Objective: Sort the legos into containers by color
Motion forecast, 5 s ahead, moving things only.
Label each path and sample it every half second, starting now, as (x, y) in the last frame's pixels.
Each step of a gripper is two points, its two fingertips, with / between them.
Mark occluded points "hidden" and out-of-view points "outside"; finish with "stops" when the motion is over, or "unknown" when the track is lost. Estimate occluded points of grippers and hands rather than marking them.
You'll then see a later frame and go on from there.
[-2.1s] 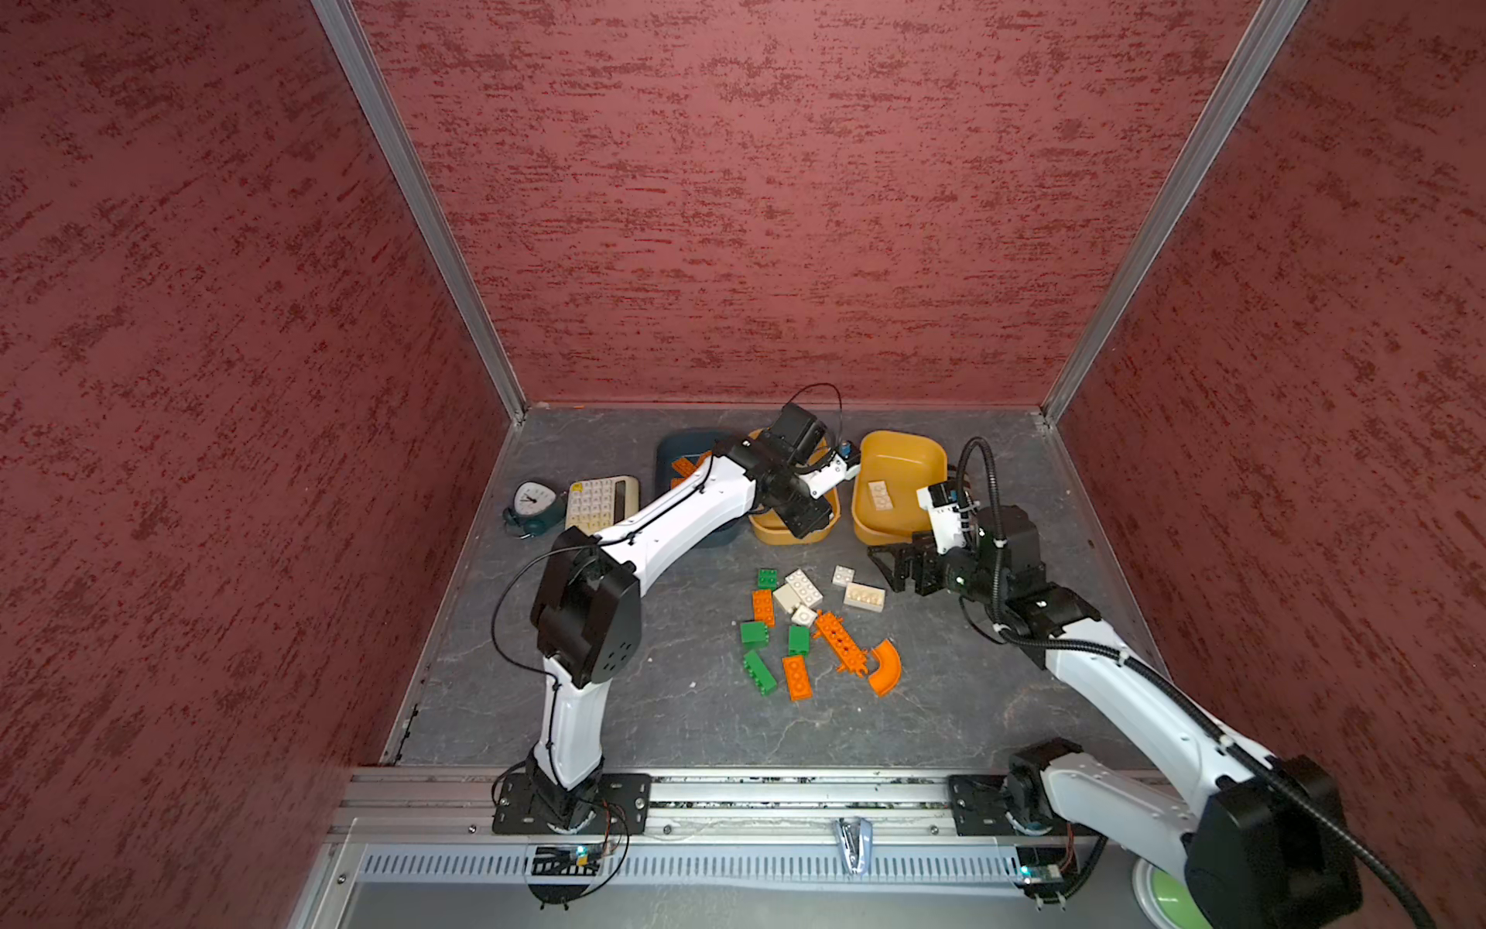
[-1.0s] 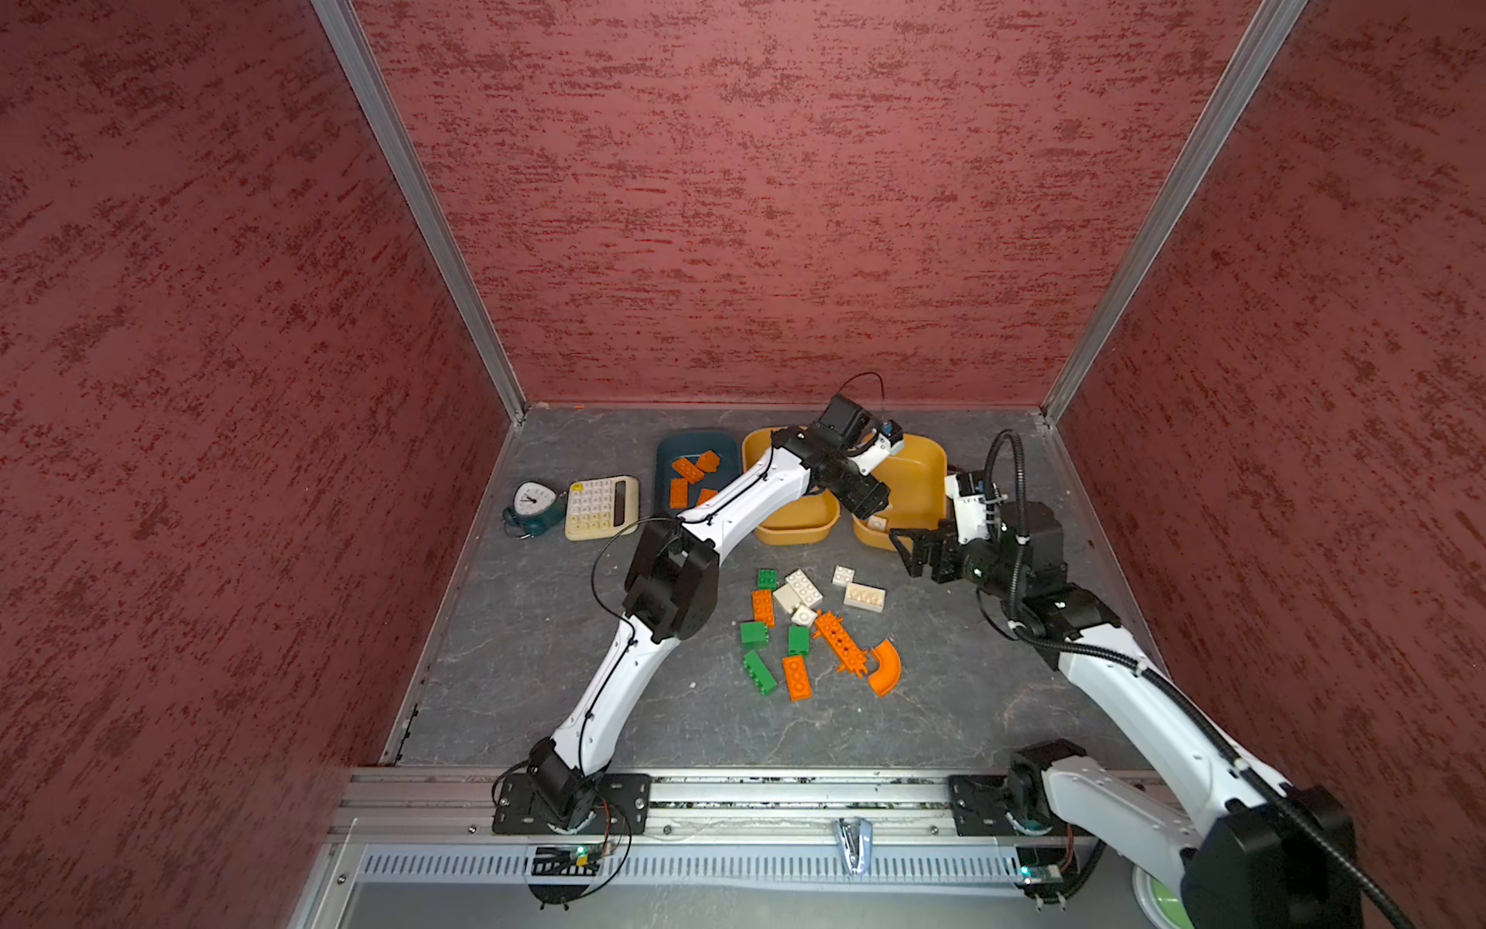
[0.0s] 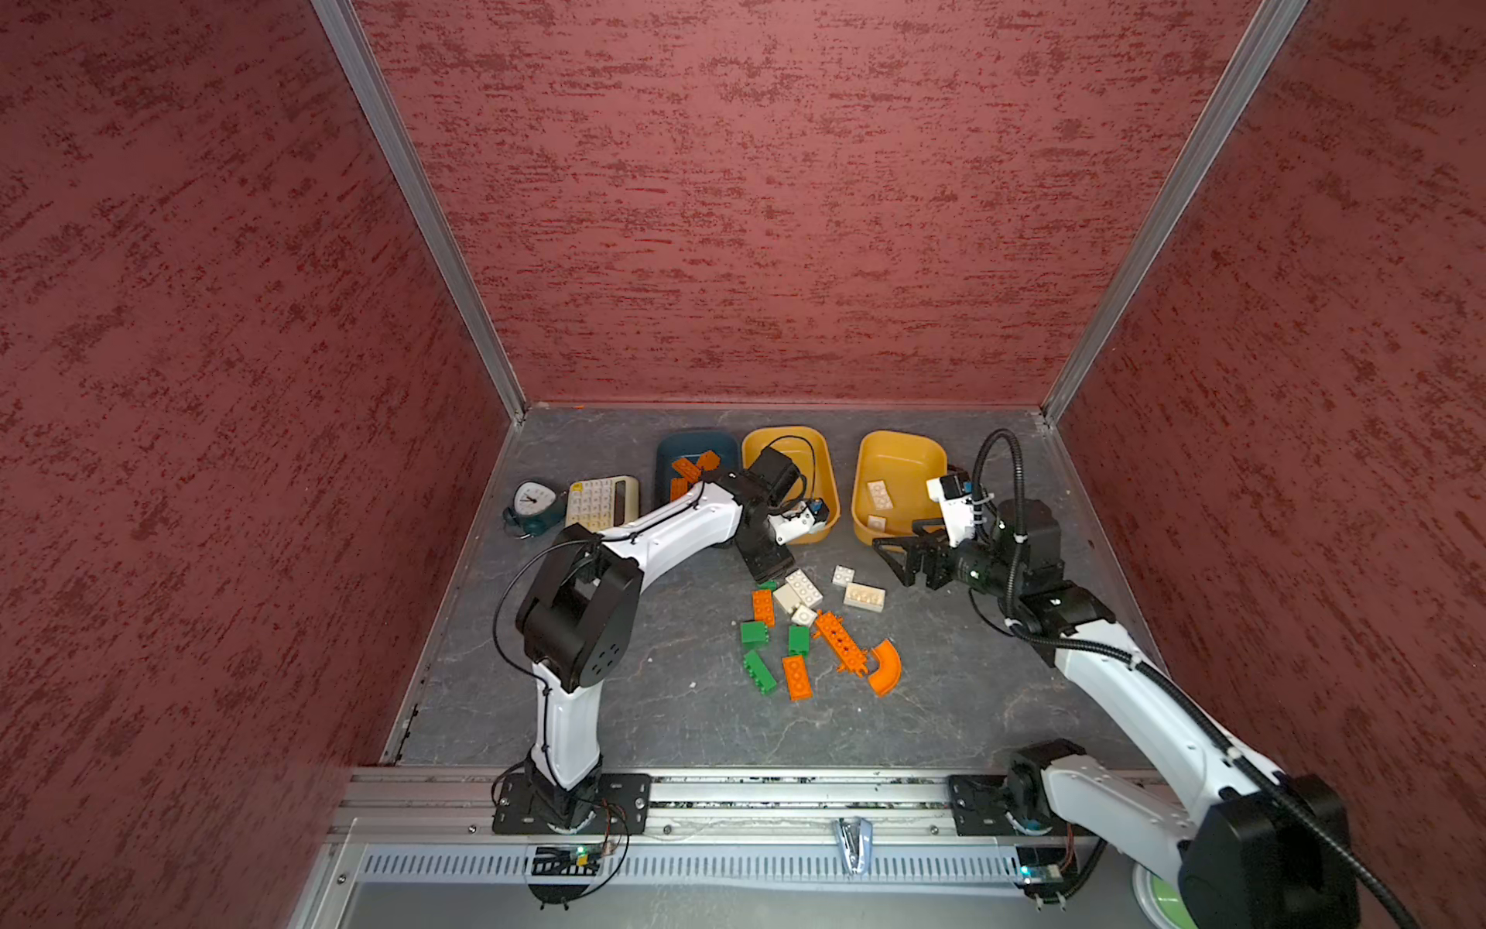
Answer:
robot's left gripper: (766, 549)/(781, 576) (765, 563)/(774, 587) (763, 564)/(769, 581) (759, 570)/(765, 584) (769, 558)/(776, 571) (777, 476)/(788, 487) (767, 490)/(790, 509) (757, 543)/(788, 564) (746, 602)/(780, 610) (743, 608)/(772, 613) (743, 606)/(760, 609)

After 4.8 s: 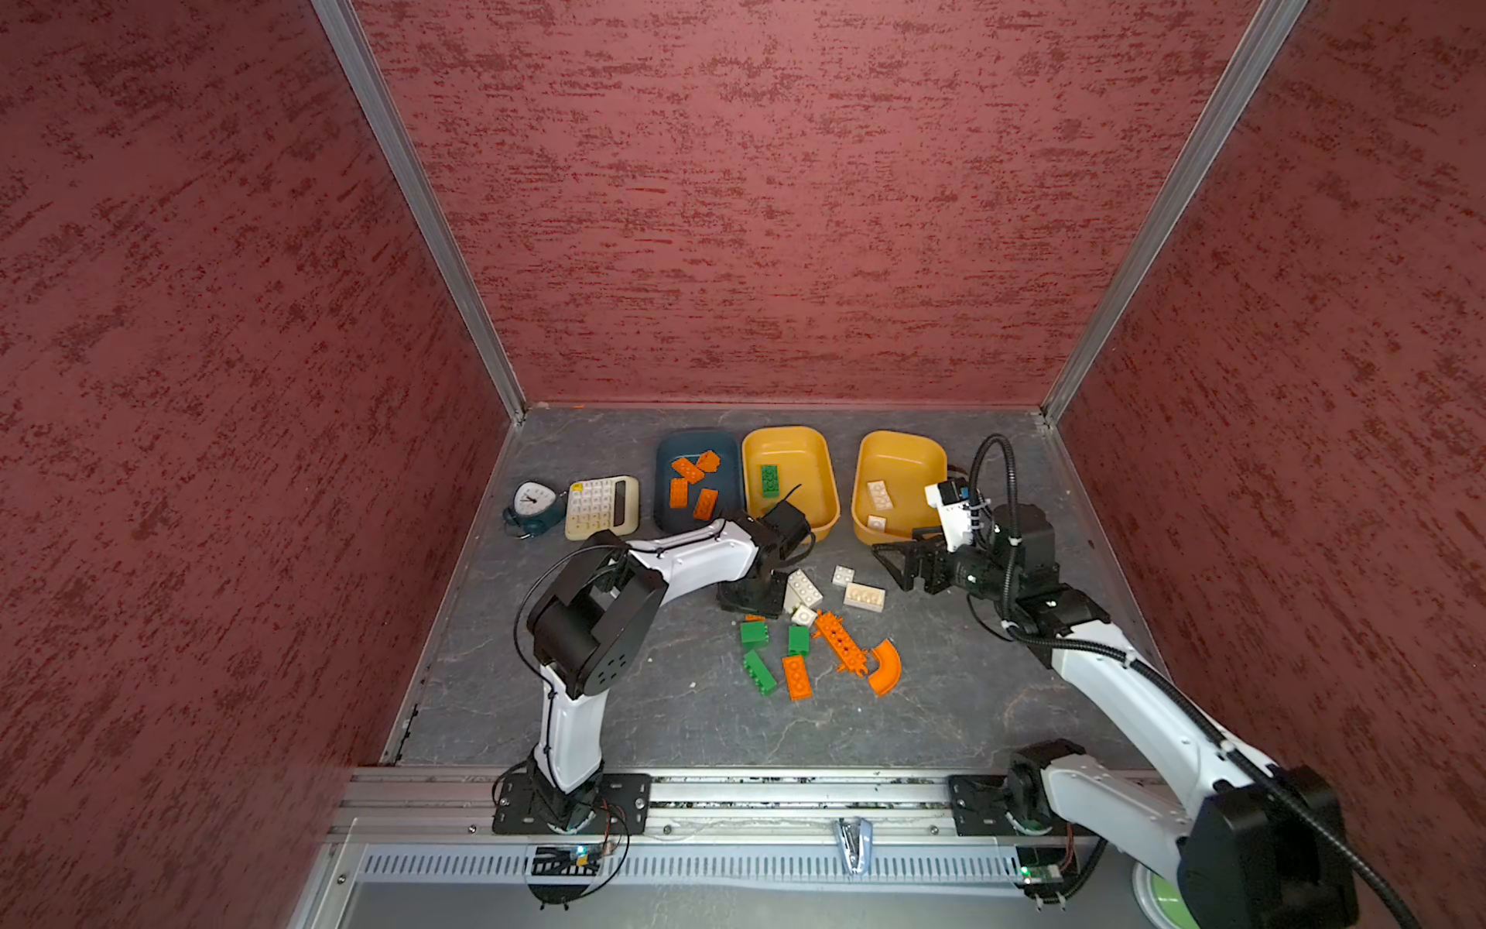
orange rectangular brick: (764, 606) (741, 557) (716, 506) (721, 499) (724, 495) hidden (724, 495) (724, 495) (724, 495) hidden (724, 495)
green square brick: (752, 632) (752, 632) (752, 632) (752, 632) (752, 632) (752, 632) hidden hidden hidden hidden (773, 504)
robot's left gripper: (741, 607)/(767, 612) (734, 598)/(751, 602) (707, 495)/(724, 497) (702, 479)/(717, 480) (706, 483)/(736, 483) (750, 560)/(780, 576) (756, 617)/(777, 644) (749, 627)/(764, 648) (750, 613)/(760, 626) (770, 494)/(782, 503) (769, 482)/(793, 496)

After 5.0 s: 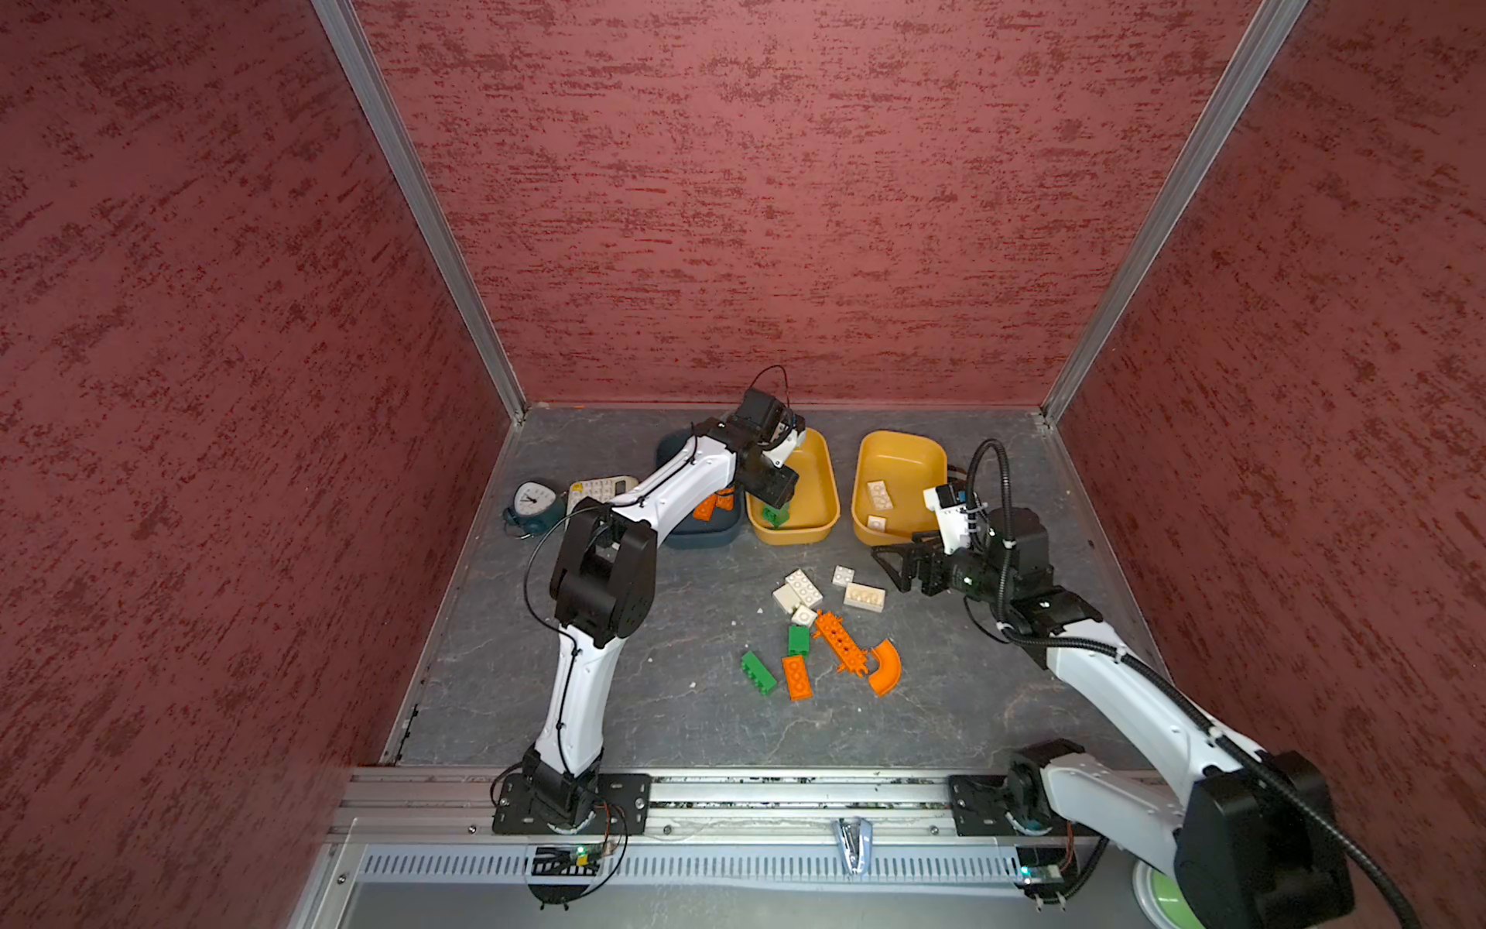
long green brick: (759, 671) (759, 671) (759, 671) (759, 671) (759, 671) (751, 592) (769, 503) (787, 482) stops
robot's left gripper: (769, 483)/(791, 496) (760, 535)/(794, 551) (736, 645)/(778, 643) (734, 675)/(768, 659) (746, 676)/(759, 670) (737, 603)/(749, 599) (768, 481)/(780, 480) (782, 469)/(804, 468) (757, 471)/(800, 472) (715, 518)/(757, 513) (708, 522)/(748, 515)
robot's right gripper: (873, 550)/(912, 538) (872, 551)/(909, 539) (868, 553)/(903, 541) (867, 554)/(902, 542) (867, 556)/(901, 544) (865, 560)/(895, 545) (860, 546)/(890, 529) (861, 544)/(895, 530) (840, 554)/(876, 538) (794, 586)/(828, 564) (802, 589)/(825, 573)

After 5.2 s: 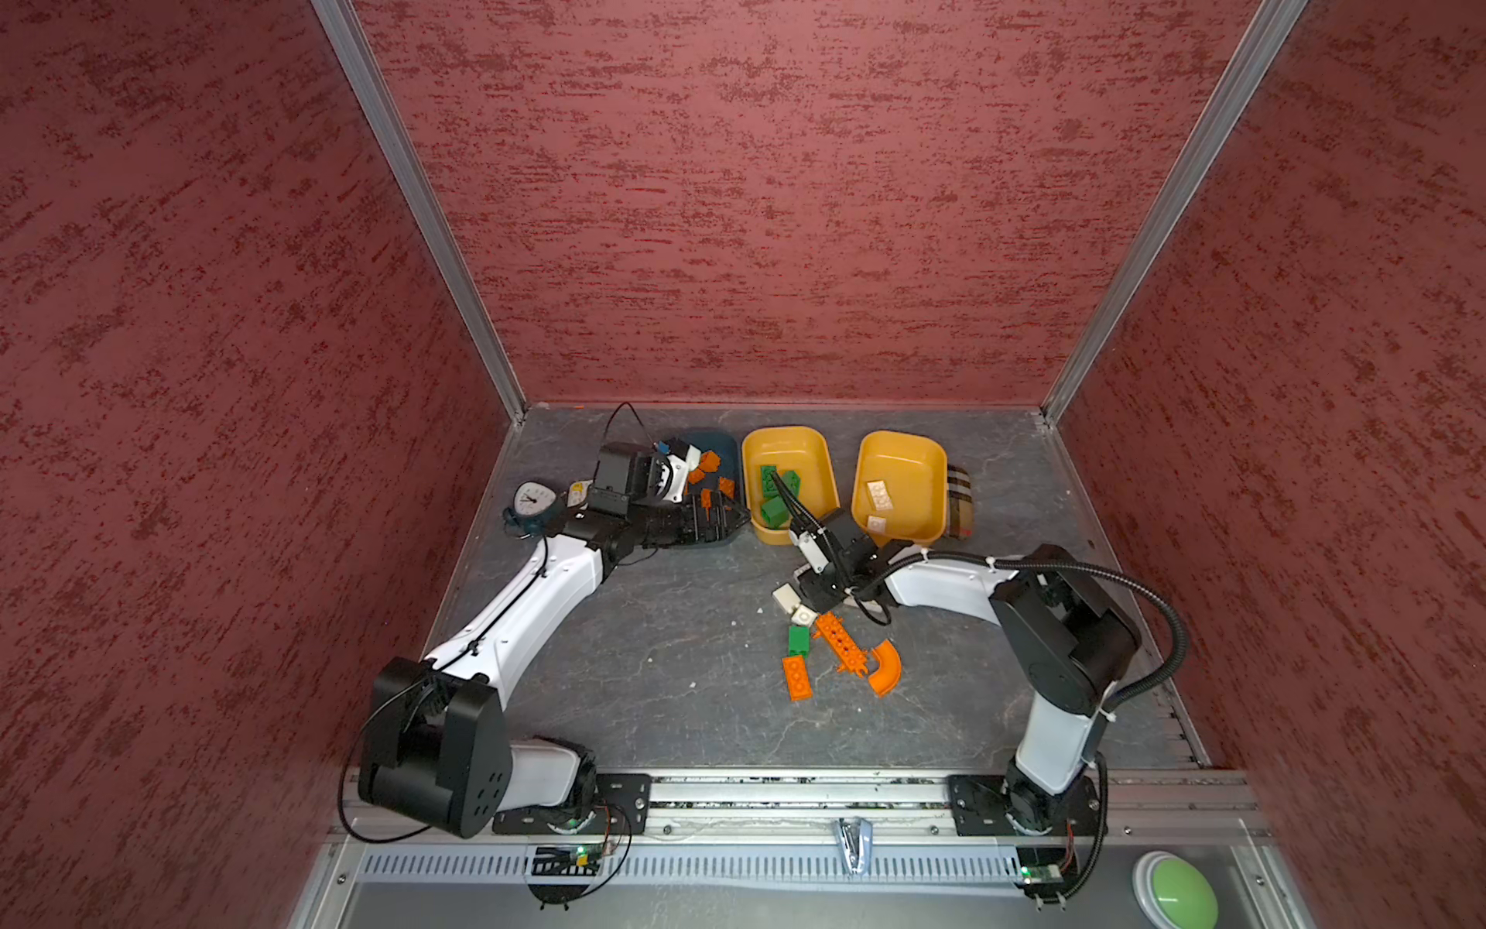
large white brick: (803, 588) (824, 553) hidden hidden (894, 488) (894, 488) (894, 488) hidden hidden hidden (896, 467)
white rectangular brick: (787, 599) (787, 599) (787, 599) (787, 599) hidden hidden hidden hidden (875, 495) hidden (875, 495)
robot's left gripper: (708, 522)/(748, 515) (712, 523)/(751, 516) (728, 525)/(765, 519) (722, 524)/(759, 517) (713, 526)/(750, 517) (703, 533)/(740, 524) (709, 536)/(745, 526) (735, 538)/(770, 532) (736, 537)/(771, 531) (728, 538)/(764, 530) (719, 543)/(754, 535)
robot's right gripper: (804, 590)/(824, 577) (820, 555)/(835, 547) (868, 481)/(887, 475) (837, 507)/(870, 494) (776, 599)/(809, 576) (780, 602)/(797, 590) (815, 541)/(831, 533) (885, 480)/(901, 476) (857, 471)/(890, 463) (816, 548)/(850, 530) (791, 620)/(819, 593)

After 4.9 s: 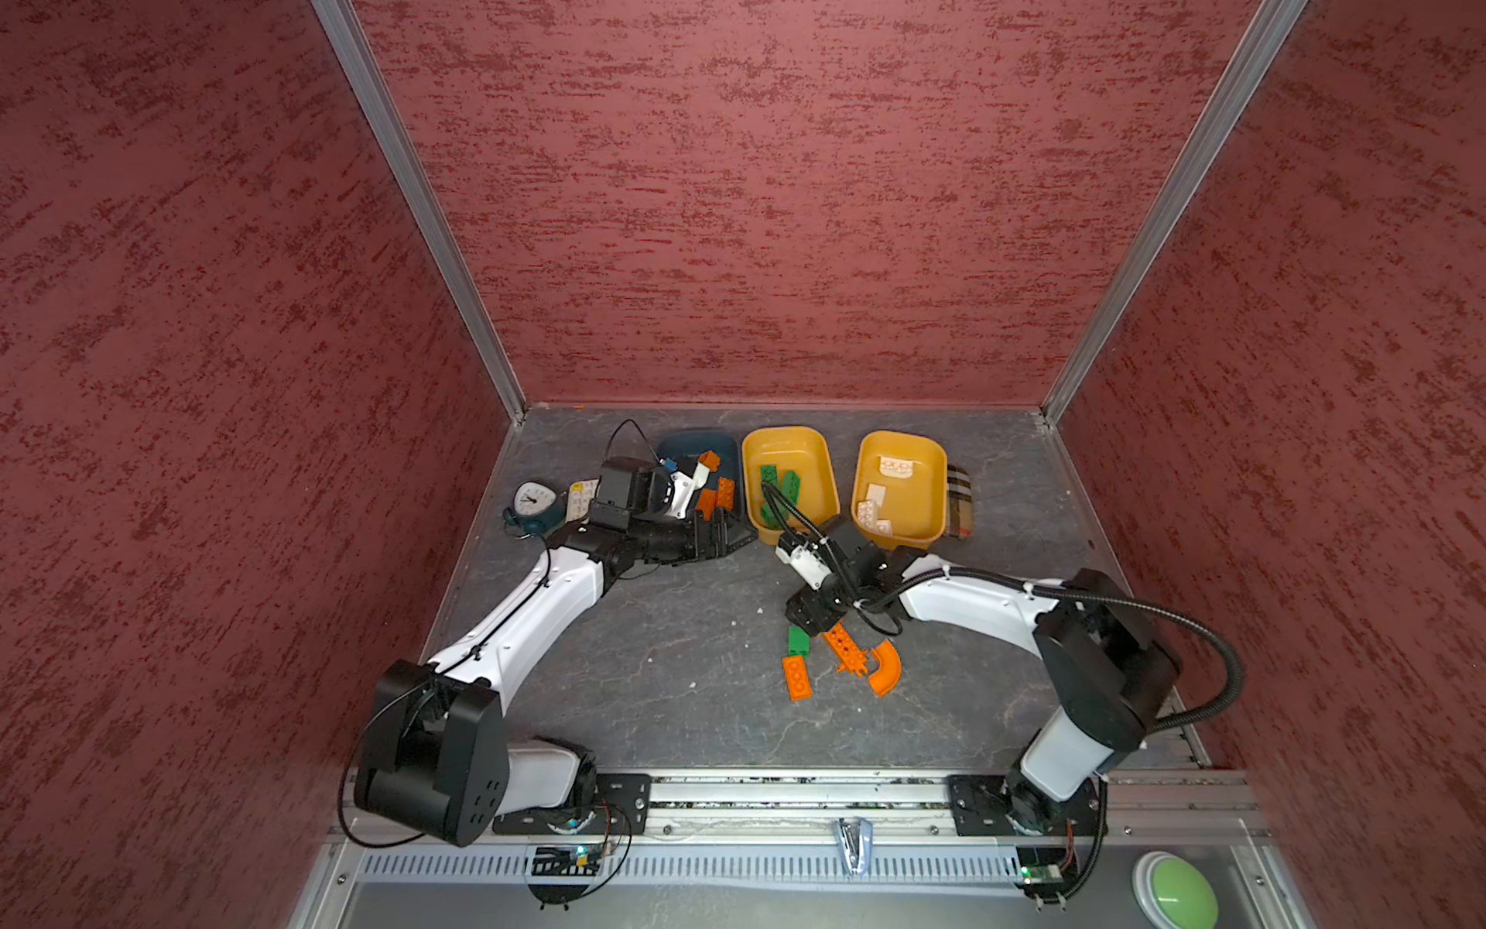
green square brick: (799, 639) (803, 643) (803, 643) (803, 643) (803, 643) (803, 643) hidden hidden hidden hidden (806, 483)
robot's right gripper: (791, 615)/(819, 587) (795, 619)/(816, 596) (805, 610)/(817, 597) (838, 531)/(852, 522) (880, 478)/(910, 468) (847, 528)/(885, 514) (787, 622)/(833, 612) (786, 641)/(817, 640) (804, 636)/(823, 634) (826, 492)/(843, 492) (803, 462)/(821, 461)

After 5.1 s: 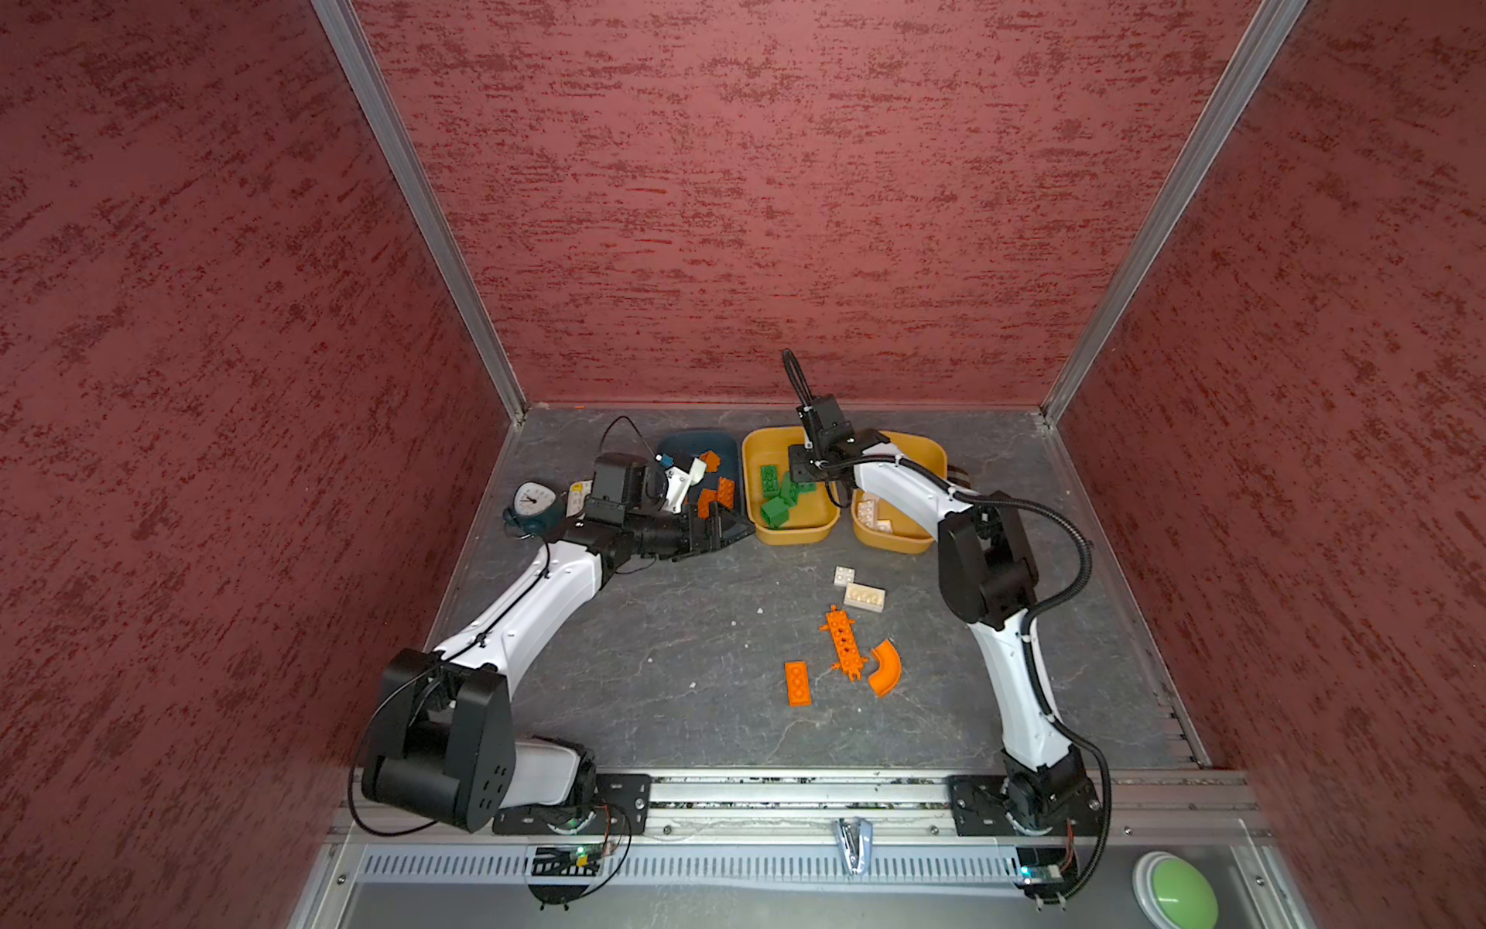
orange rectangular brick: (796, 683) (796, 683) (796, 683) (799, 677) (808, 659) (817, 641) (748, 538) (706, 499) stops
robot's left gripper: (721, 537)/(753, 528) (716, 535)/(748, 526) (707, 535)/(739, 523) (692, 539)/(724, 526) (689, 543)/(721, 530) (688, 544)/(720, 530) (671, 540)/(703, 525) (663, 539)/(694, 523) (676, 540)/(707, 525) (694, 543)/(724, 529) (693, 544)/(724, 530)
robot's right gripper: (798, 462)/(823, 461) (803, 478)/(846, 474) (779, 602)/(823, 592) (770, 655)/(811, 645) (782, 679)/(804, 673) (802, 624)/(820, 619) (742, 490)/(758, 487) (685, 485)/(714, 479) (747, 521)/(787, 511) (831, 636)/(874, 626) (834, 647)/(854, 641)

